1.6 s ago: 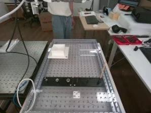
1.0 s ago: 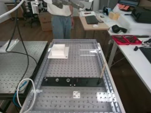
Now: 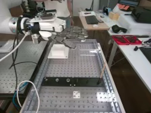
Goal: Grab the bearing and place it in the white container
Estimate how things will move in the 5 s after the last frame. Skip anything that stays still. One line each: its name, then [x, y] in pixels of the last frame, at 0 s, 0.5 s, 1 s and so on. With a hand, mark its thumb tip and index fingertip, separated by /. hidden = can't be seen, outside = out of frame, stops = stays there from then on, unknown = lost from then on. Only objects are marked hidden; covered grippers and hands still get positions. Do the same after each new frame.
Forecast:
robot hand: [75, 48]/[85, 40] [76, 63]/[85, 56] [76, 78]/[85, 71] [75, 87]/[84, 80] [73, 92]/[82, 85] [72, 96]/[80, 90] [72, 98]/[81, 92] [72, 98]/[81, 92] stops
human hand, black glove on the left: [61, 2]/[65, 0] [62, 7]/[66, 5] [63, 12]/[68, 10] [64, 15]/[68, 13] [63, 17]/[68, 16] [63, 19]/[68, 18] [62, 19]/[67, 19] stops
human hand, bare on the right: [72, 24]/[73, 26] [71, 23]/[72, 25] [70, 22]/[71, 25] stops

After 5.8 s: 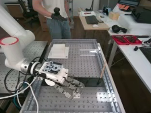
robot hand: [72, 98]/[81, 93] [73, 97]/[82, 91] [75, 89]/[84, 83] [74, 67]/[82, 61] [70, 51]/[76, 46] [67, 45]/[73, 41] [63, 47]/[69, 43] [62, 51]/[69, 47] [64, 49]/[71, 45] [71, 38]/[77, 33] [77, 28]/[84, 21]
human hand, black glove on the left: [63, 20]/[67, 20] [63, 19]/[68, 18] [62, 15]/[67, 14] [59, 9]/[64, 7] [57, 8]/[61, 5] [56, 8]/[60, 6] [55, 9]/[59, 7] [55, 10]/[59, 8] [55, 10]/[59, 8] outside outside
human hand, bare on the right: [69, 22]/[70, 24] [69, 22]/[70, 24] [68, 22]/[69, 25] [66, 24]/[68, 26] [64, 22]/[65, 24] [63, 21]/[64, 23] [63, 22]/[64, 24] [65, 22]/[67, 24] [69, 21]/[71, 23] [76, 21]/[78, 22] [82, 20]/[86, 21]

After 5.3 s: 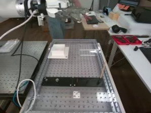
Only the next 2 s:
human hand, bare on the right: [86, 20]/[90, 20] [86, 20]/[90, 21] [86, 20]/[91, 20] [86, 19]/[90, 19] [85, 18]/[88, 18]

